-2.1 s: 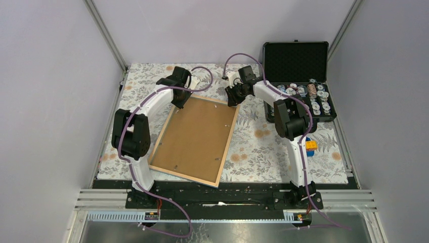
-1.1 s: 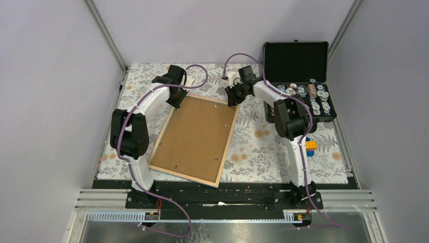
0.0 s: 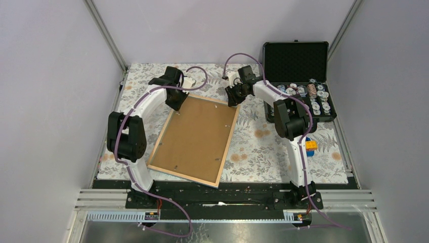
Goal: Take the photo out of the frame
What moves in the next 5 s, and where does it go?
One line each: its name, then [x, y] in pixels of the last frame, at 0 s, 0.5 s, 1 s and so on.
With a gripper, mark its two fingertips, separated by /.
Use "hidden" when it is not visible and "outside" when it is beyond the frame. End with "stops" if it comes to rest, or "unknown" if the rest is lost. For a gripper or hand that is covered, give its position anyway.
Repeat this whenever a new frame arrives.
blue wooden picture frame with photo: [198, 137] [199, 130] [201, 119] [201, 119] [201, 119] [200, 117] [199, 116] [201, 116] [206, 115] stops
orange-handled screwdriver: [176, 107] [172, 110] [164, 114] [165, 111] [165, 110] [165, 110] [165, 110] [165, 109] [167, 108] [173, 110] [173, 114]
robot's left gripper: [176, 108]/[179, 110] [168, 111]/[170, 112] [162, 117]/[165, 119] [164, 112]/[166, 113] [164, 111]/[167, 113] [165, 111]/[167, 113] [164, 110]/[167, 112] [165, 109]/[167, 111] [166, 108]/[168, 110] [174, 109]/[176, 111] [173, 114]/[174, 117]
robot's right gripper: [230, 105]/[232, 103] [235, 98]/[237, 96] [234, 91]/[243, 86] [235, 101]/[244, 97] [232, 119]/[241, 117] [234, 109]/[239, 108] [232, 112]/[242, 111] [231, 114]/[238, 113] [238, 105]/[242, 105] stops

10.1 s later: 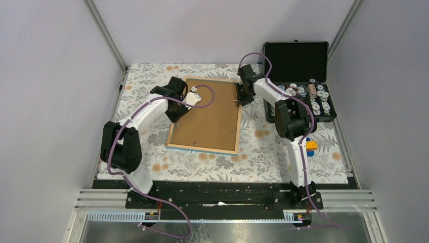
orange-handled screwdriver: [175, 118] [176, 119] [178, 118] [183, 113] [193, 109] [204, 110] [214, 113] [248, 126] [266, 133] [271, 133] [275, 134]
robot's left gripper: [175, 119]/[176, 122] [176, 120]/[178, 122] [178, 120]/[180, 122] [182, 112]/[184, 113] [195, 108]/[197, 108] [204, 110]/[206, 110] [200, 107]/[209, 108] [182, 91]/[195, 96] [175, 94]/[191, 97] [171, 95]/[188, 99] [196, 111]/[203, 125]
robot's right gripper: [239, 106]/[242, 105] [239, 106]/[242, 105] [239, 106]/[242, 106] [233, 109]/[243, 107] [219, 105]/[225, 94] [206, 117]/[208, 110] [210, 113]/[210, 113] [254, 127]/[254, 127] [276, 143]/[276, 143] [277, 142]/[284, 139] [265, 130]/[281, 124]

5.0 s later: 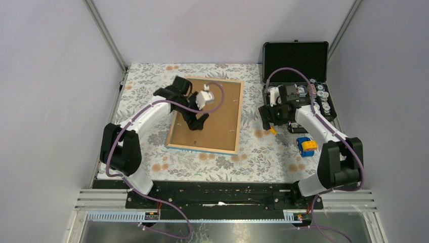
blue wooden picture frame with photo: [206, 115] [206, 115] [206, 115] [206, 115] [206, 113] [205, 111] [204, 109] [204, 108] [203, 106] stops
robot's left gripper: [197, 114]/[203, 128] [204, 138]/[202, 154] [210, 143]/[209, 154] [209, 148]/[209, 152] [211, 146]/[211, 149] [212, 139]/[213, 141] [214, 138]/[214, 141] [214, 137]/[215, 139] [216, 134]/[217, 136] [216, 132]/[217, 134] [218, 129]/[218, 131]
robot's right gripper: [264, 128]/[280, 121] [246, 101]/[260, 99] [241, 110]/[254, 111] [240, 113]/[252, 116] [237, 113]/[248, 117] [234, 115]/[244, 121] [232, 113]/[237, 119] [232, 115]/[235, 120] [230, 116]/[232, 120] [228, 116]/[230, 120] [227, 117]/[227, 120]

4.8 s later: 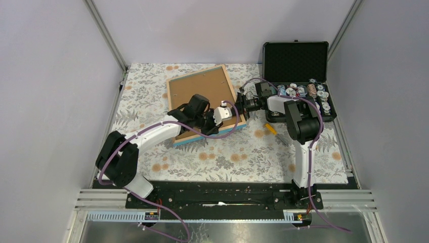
blue wooden picture frame with photo: [203, 104] [203, 103] [208, 99] [215, 93] [217, 79] [207, 68] [182, 82] [192, 108] [193, 118] [189, 121] [187, 123]
robot's left gripper: [217, 129]/[218, 132] [216, 122]/[220, 131] [188, 86]/[200, 96] [155, 95]/[173, 99] [145, 103]/[165, 106] [116, 102]/[136, 96] [112, 106]/[129, 99] [113, 110]/[129, 102] [113, 110]/[129, 103] [115, 113]/[131, 106] [117, 116]/[133, 109]
robot's right gripper: [226, 116]/[228, 120] [226, 117]/[227, 119] [229, 115]/[230, 116] [237, 109]/[240, 110] [239, 99]/[242, 98] [238, 91]/[241, 88] [231, 98]/[232, 94] [227, 119]/[227, 116] [224, 140]/[224, 134] [217, 144]/[219, 129] [207, 162]/[209, 144]

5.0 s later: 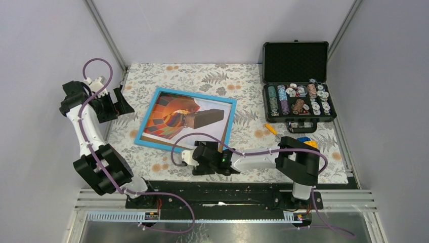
blue wooden picture frame with photo: [187, 123] [187, 123] [187, 123] [188, 124] [189, 127] [192, 131] [194, 133] [194, 137] stops
robot's left gripper: [118, 116]/[133, 110] [128, 138]/[143, 139] [138, 159]/[149, 164] [138, 156]/[150, 162] [143, 150]/[155, 153] [148, 138]/[159, 140] [155, 120]/[166, 123] [163, 117]/[174, 119] [155, 119]/[170, 119] [153, 132]/[167, 131] [160, 135]/[163, 135]
robot's right gripper: [207, 164]/[208, 146] [197, 141]/[203, 123] [210, 105]/[221, 97] [212, 107]/[222, 100] [215, 114]/[224, 108] [222, 128]/[232, 124] [221, 152]/[229, 147] [219, 155]/[229, 155] [223, 145]/[236, 143] [223, 139]/[234, 137] [223, 138]/[229, 137]

